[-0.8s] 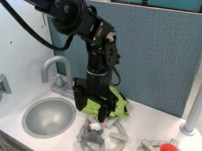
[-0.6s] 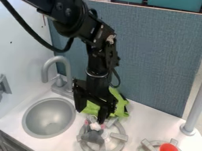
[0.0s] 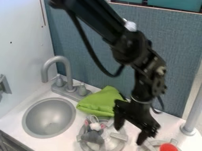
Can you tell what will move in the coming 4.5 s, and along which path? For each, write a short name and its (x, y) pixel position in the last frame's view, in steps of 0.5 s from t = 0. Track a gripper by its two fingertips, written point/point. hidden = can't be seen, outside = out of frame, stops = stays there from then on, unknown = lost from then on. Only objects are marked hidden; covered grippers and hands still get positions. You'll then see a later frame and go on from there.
red plastic cup: (168, 150) (168, 150) (168, 150) (167, 150) (162, 136) (155, 120) (148, 122) (148, 131) (148, 130) (146, 129)
black robot gripper: (117, 130)/(139, 145) (137, 138)/(159, 150) (146, 145)/(169, 150) (152, 150)/(165, 150) (149, 135)/(157, 135) (144, 117)/(151, 118) (139, 119)/(146, 120) (139, 128)/(146, 128) (137, 127)/(145, 127) (133, 125)/(149, 130)

